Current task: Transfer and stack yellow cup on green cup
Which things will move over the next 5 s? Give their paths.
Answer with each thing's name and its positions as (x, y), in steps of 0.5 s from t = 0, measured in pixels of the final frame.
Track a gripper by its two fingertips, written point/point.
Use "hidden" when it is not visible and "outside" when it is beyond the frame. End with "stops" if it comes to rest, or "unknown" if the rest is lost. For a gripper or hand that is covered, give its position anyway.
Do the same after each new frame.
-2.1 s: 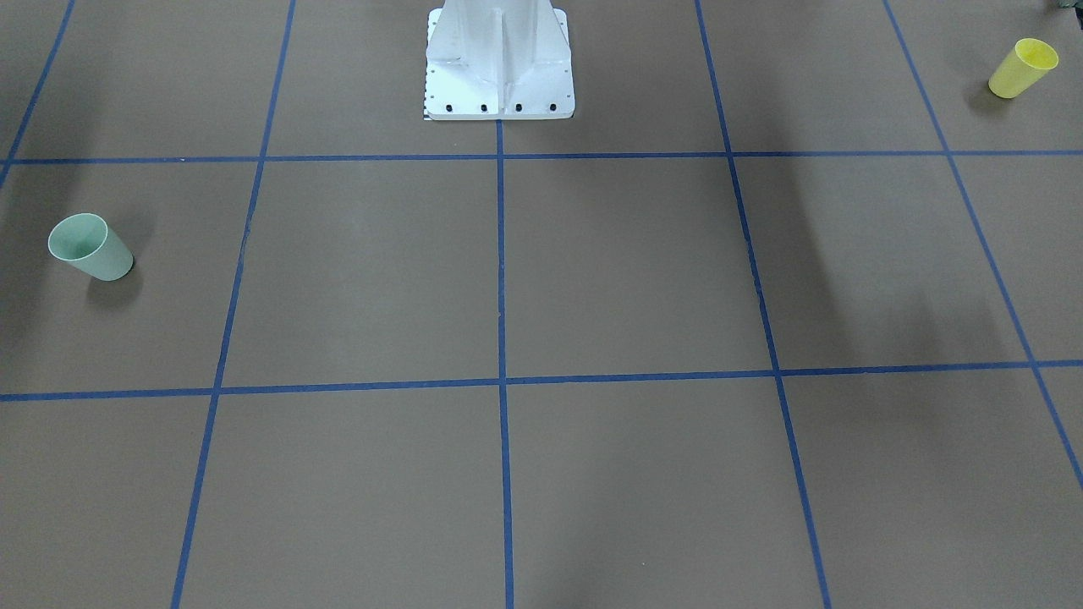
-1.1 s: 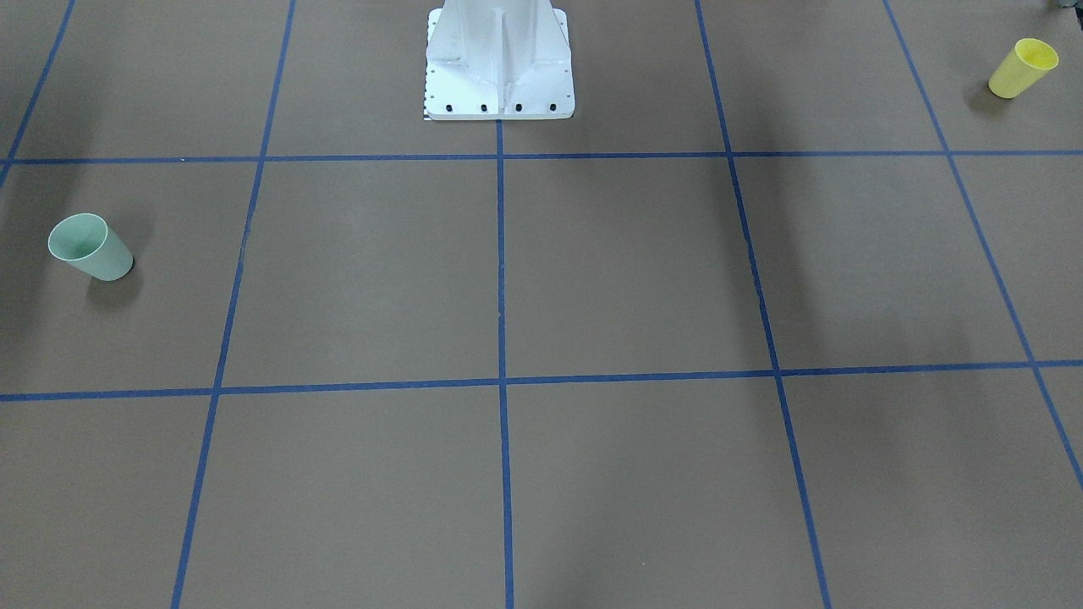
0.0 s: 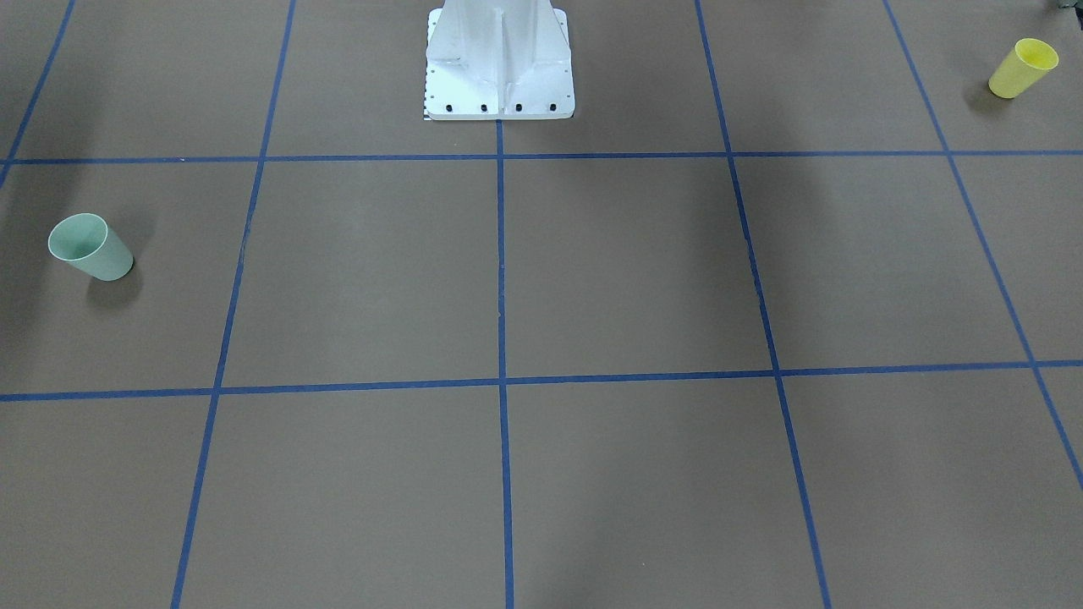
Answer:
robot's left gripper: outside outside outside outside outside outside outside outside (1041, 59)/outside (1009, 67)/(1057, 87) (998, 71)/(1045, 90)

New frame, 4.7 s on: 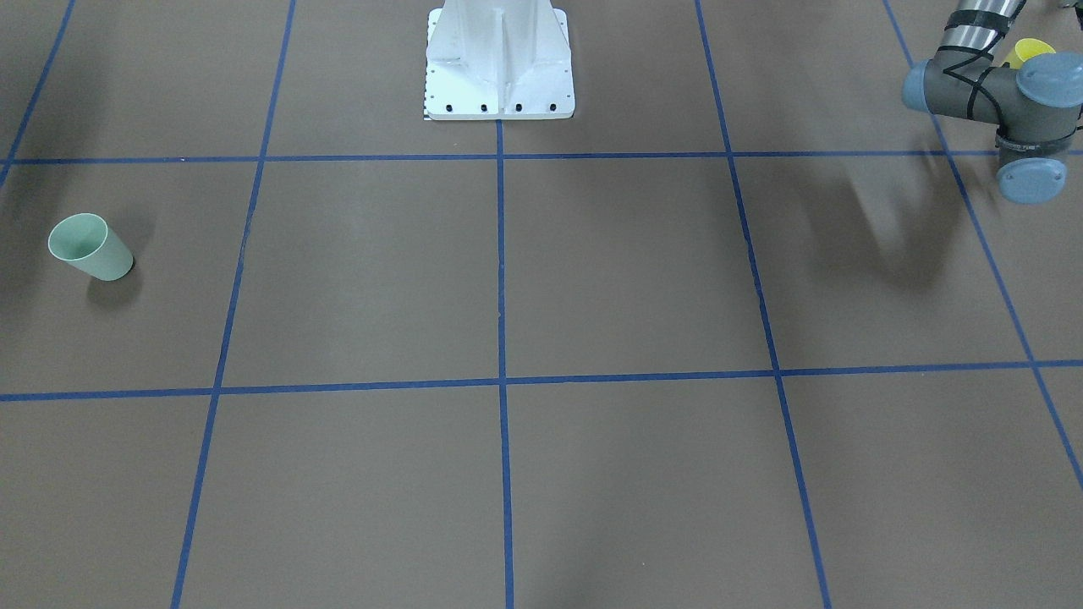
yellow cup: (1022, 68) (1022, 68) (1022, 68) (1022, 68) (1023, 68) (1024, 68) (1026, 67) (1027, 65) (1044, 52) hidden hidden
robot's left gripper: (1003, 67)/(1051, 87) (998, 73)/(1044, 93) (1004, 73)/(1049, 93) (997, 68)/(1042, 85) (995, 63)/(1039, 77) (999, 58)/(1043, 71) (1000, 56)/(1042, 68) (1008, 54)/(1038, 64) (1039, 32)/(1068, 47) outside outside

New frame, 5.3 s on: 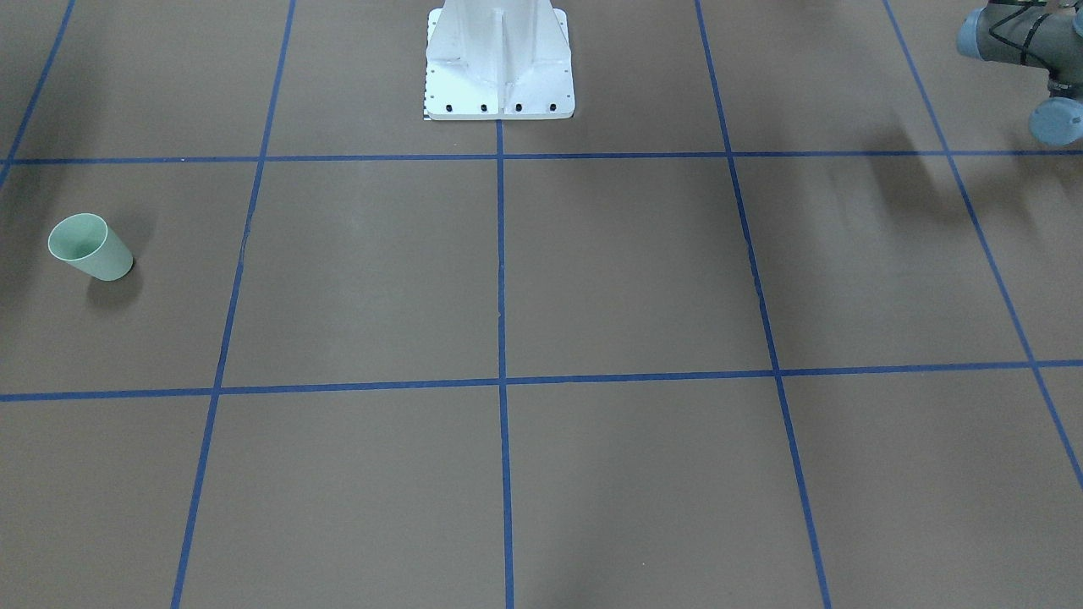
yellow cup: hidden hidden hidden hidden hidden hidden hidden (813, 188) (709, 178) (639, 178) (615, 186)
robot's left gripper: outside outside outside outside outside (1070, 260)/(1016, 238) (919, 244)/(876, 201) (764, 222)/(738, 173) (664, 209)/(647, 162) (617, 219)/(600, 173) (594, 241)/(576, 196)
robot's right gripper: outside outside outside outside outside outside outside (59, 277)/(5, 306) (292, 267)/(232, 295) (452, 208)/(384, 234) (518, 172)/(447, 197)

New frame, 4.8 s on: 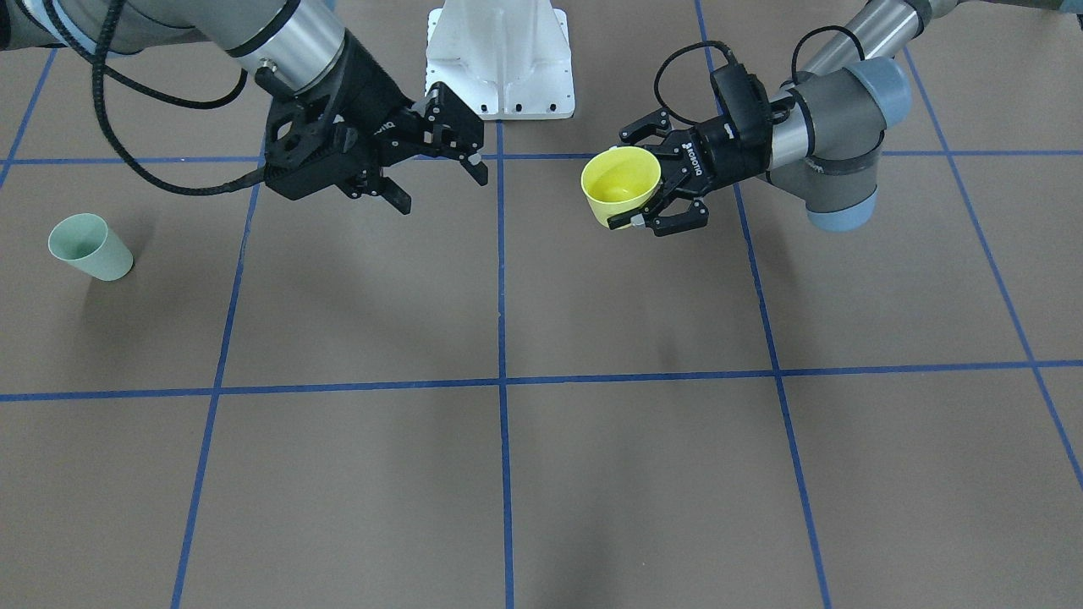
yellow cup: (619, 186) (605, 185) (590, 183) (581, 180) (578, 174) (576, 168) (578, 165) (580, 161) (566, 168) (516, 197) (463, 226)
robot's left gripper: (596, 237)/(578, 192) (593, 241)/(576, 197) (580, 229)/(566, 188) (565, 211)/(555, 171) (561, 201)/(552, 161) (563, 201)/(554, 161) (565, 202)/(555, 162) (566, 200)/(556, 160) (564, 191)/(555, 147) (567, 193)/(556, 139) (569, 199)/(557, 145)
robot's right gripper: (500, 179)/(430, 205) (544, 158)/(473, 182) (556, 148)/(486, 175) (569, 153)/(498, 179) (563, 172)/(502, 192) (569, 173)/(508, 192) (577, 170)/(521, 188) (562, 175)/(551, 178) (560, 173)/(555, 174) (537, 188)/(534, 189) (437, 244)/(433, 244)

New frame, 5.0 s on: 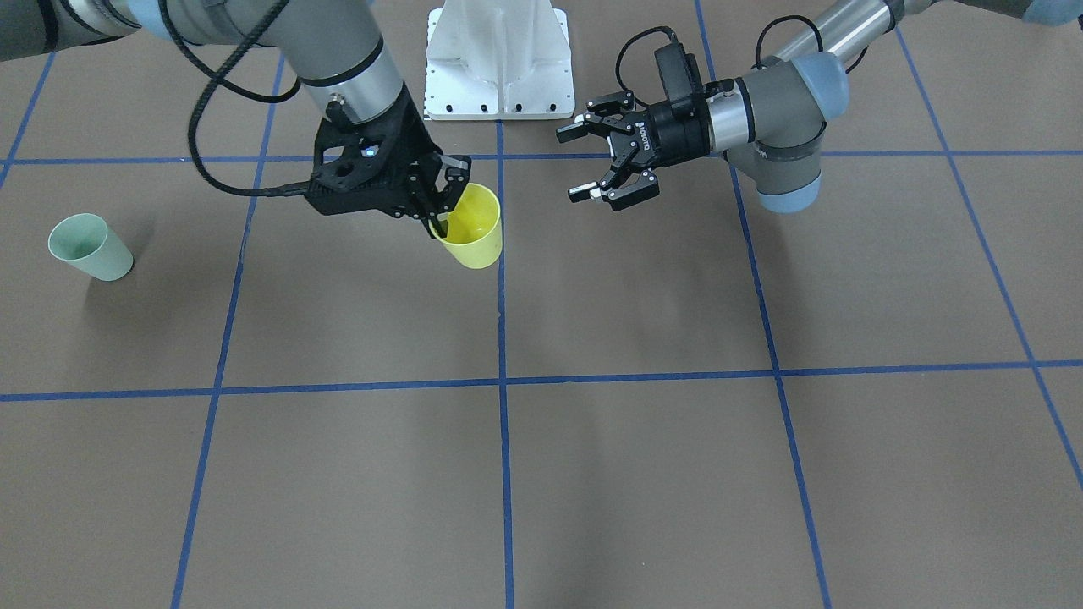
yellow cup: (469, 225) (350, 251) (232, 278) (142, 276) (88, 239) (34, 202) (36, 201) (46, 205) (57, 209) (59, 213) (59, 218)
robot's left gripper: (569, 198)/(557, 144) (608, 248)/(581, 190) (762, 321)/(707, 272) (926, 291)/(854, 264) (1072, 231)/(992, 218) outside/(1055, 193) outside/(1051, 189) outside/(1047, 186) stops
robot's right gripper: (442, 241)/(438, 241) (319, 299)/(315, 298) (191, 317)/(187, 317) (112, 297)/(107, 297) (37, 273)/(32, 274) (8, 214)/(3, 214) (12, 222)/(9, 223) (55, 225)/(52, 226) (55, 214)/(51, 214) (54, 219)/(51, 219) (54, 224)/(51, 224)

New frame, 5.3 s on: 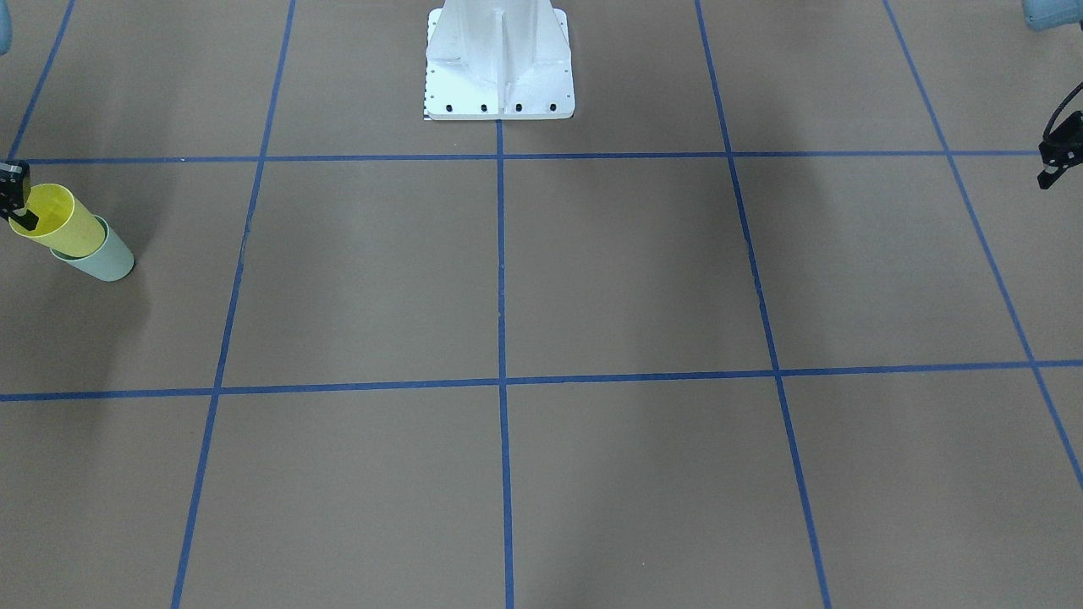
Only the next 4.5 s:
yellow cup: (59, 220) (80, 236) stops
robot's left gripper: outside/(1045, 185) outside/(1045, 185) outside/(1048, 180) outside outside outside stops
robot's right gripper: (53, 225)/(51, 225) (75, 228)/(38, 234) (8, 230)/outside outside outside outside stops

